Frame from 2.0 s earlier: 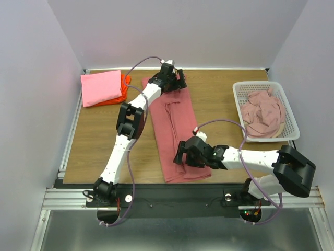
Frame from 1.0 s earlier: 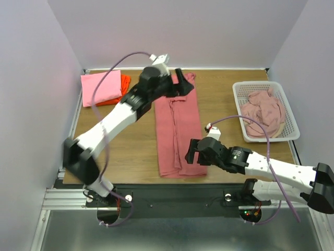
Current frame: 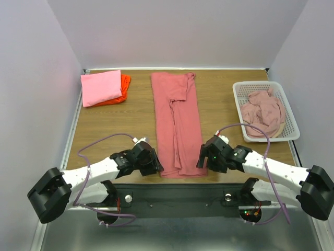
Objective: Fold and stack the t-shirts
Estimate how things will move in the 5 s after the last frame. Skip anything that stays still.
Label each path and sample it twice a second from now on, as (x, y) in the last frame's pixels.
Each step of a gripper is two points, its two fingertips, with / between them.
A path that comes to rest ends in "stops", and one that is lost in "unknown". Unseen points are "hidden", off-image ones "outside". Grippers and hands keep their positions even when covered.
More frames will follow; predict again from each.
dusty red t-shirt: (178, 125) (178, 125) (178, 125) (177, 120) (176, 113) (177, 107) (177, 104) stops
robot's left gripper: (156, 172)/(163, 169) (158, 173)/(163, 171) (163, 173)/(163, 173) (161, 171)/(161, 171) (165, 143)/(165, 143) (160, 118)/(160, 118) (160, 109)/(160, 109) (153, 106)/(166, 101) (152, 124)/(165, 119) (150, 138)/(163, 132) (149, 139)/(162, 133)
robot's right gripper: (198, 166)/(213, 169) (199, 170)/(212, 173) (202, 171)/(206, 172) (203, 169)/(203, 169) (199, 136)/(199, 136) (197, 109)/(197, 109) (197, 102)/(197, 102) (192, 98)/(200, 101) (186, 106)/(200, 109) (166, 108)/(178, 108) (165, 93)/(179, 94)

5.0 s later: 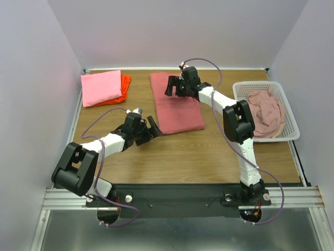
dusty red t-shirt: (177, 103) (177, 103) (176, 104) (176, 104) (179, 118) (180, 129) (179, 124) (177, 120) (176, 118) (174, 115) (173, 115)
robot's left gripper: (149, 139)/(162, 133) (158, 130)/(164, 128) (165, 131)/(166, 131) (165, 132)/(165, 132) (171, 149)/(171, 149) (179, 158)/(180, 158) (171, 136)/(171, 136) (161, 126)/(162, 126) (153, 115)/(154, 115) (152, 112)/(153, 111) (143, 110)/(155, 102)
robot's right gripper: (165, 94)/(178, 94) (194, 108)/(209, 112) (200, 127)/(210, 133) (201, 125)/(206, 128) (209, 139)/(209, 139) (215, 134)/(215, 134) (207, 109)/(207, 109) (196, 96)/(196, 96) (188, 90)/(188, 90) (182, 93)/(182, 93) (177, 93)/(189, 98)

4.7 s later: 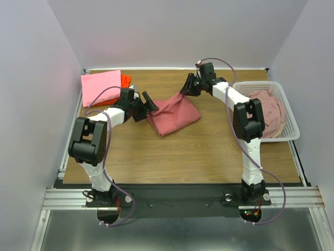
dusty red t-shirt: (173, 115) (173, 115) (172, 114) (170, 111) (170, 111) (171, 111) (172, 111) (164, 106) (134, 86) (123, 80) (113, 77)
robot's left gripper: (147, 116)/(158, 108) (145, 107)/(157, 100) (151, 109)/(163, 101) (148, 106)/(160, 98) (140, 95)/(154, 88) (139, 121)/(152, 112) (152, 115)/(160, 111) (148, 101)/(149, 101) (126, 76)/(126, 76) (117, 67)/(118, 67) (111, 58)/(112, 59)
robot's right gripper: (179, 92)/(184, 94) (178, 94)/(189, 97) (166, 90)/(176, 94) (164, 89)/(173, 94) (179, 81)/(191, 84) (206, 119)/(219, 125) (211, 118)/(223, 125) (213, 119)/(227, 127) (216, 119)/(230, 127) (215, 122)/(230, 129) (214, 124)/(230, 130)

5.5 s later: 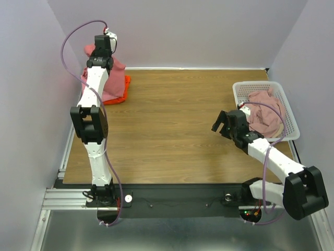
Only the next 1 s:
dusty red t-shirt: (104, 77) (101, 85) (101, 85)
robot's left gripper: (96, 61)/(97, 61) (84, 67)/(101, 70) (92, 65)/(110, 61)

